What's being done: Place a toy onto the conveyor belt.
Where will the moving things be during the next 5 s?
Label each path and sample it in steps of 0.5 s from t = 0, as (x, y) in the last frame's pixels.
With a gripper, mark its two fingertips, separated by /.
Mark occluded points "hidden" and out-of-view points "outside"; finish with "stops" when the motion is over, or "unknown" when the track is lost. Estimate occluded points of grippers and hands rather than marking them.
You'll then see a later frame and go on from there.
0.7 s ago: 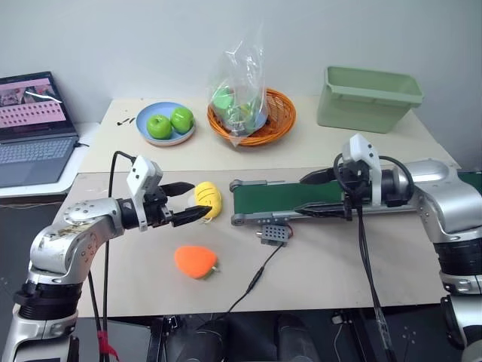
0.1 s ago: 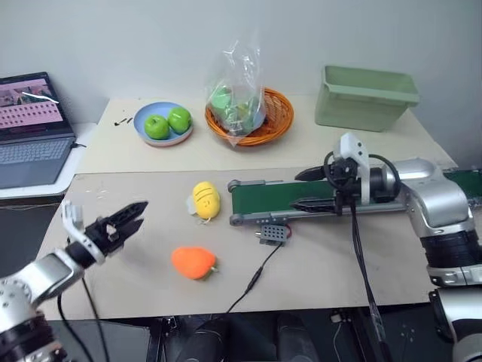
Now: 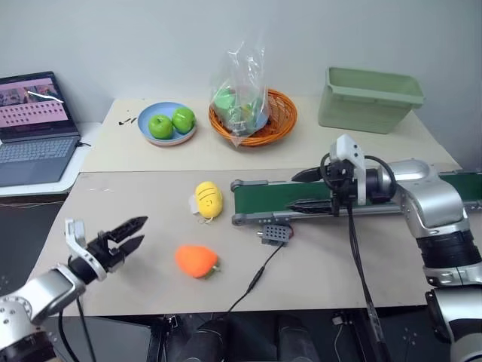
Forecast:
orange plush fruit toy: (197, 262) (197, 262) (198, 261) (194, 255) (198, 219) (214, 180) (237, 179) (256, 194) (274, 192) (300, 190) (325, 189)
left gripper: (148, 217)/(145, 235) (171, 232)/(166, 251) (191, 247)/(184, 262) (190, 249)/(185, 257) (194, 218)/(195, 222) (213, 179)/(215, 184) (240, 175)/(236, 184) (249, 190)/(246, 201) (229, 174)/(234, 197) (207, 161)/(221, 190) (193, 161)/(211, 184)
right gripper: (291, 179)/(286, 207) (294, 179)/(289, 207) (297, 179)/(290, 206) (297, 180)/(290, 207) (294, 180)/(288, 207) (293, 180)/(287, 207) (297, 181)/(291, 208) (303, 183)/(295, 210) (303, 181)/(295, 208) (303, 179)/(295, 206) (304, 177)/(297, 205)

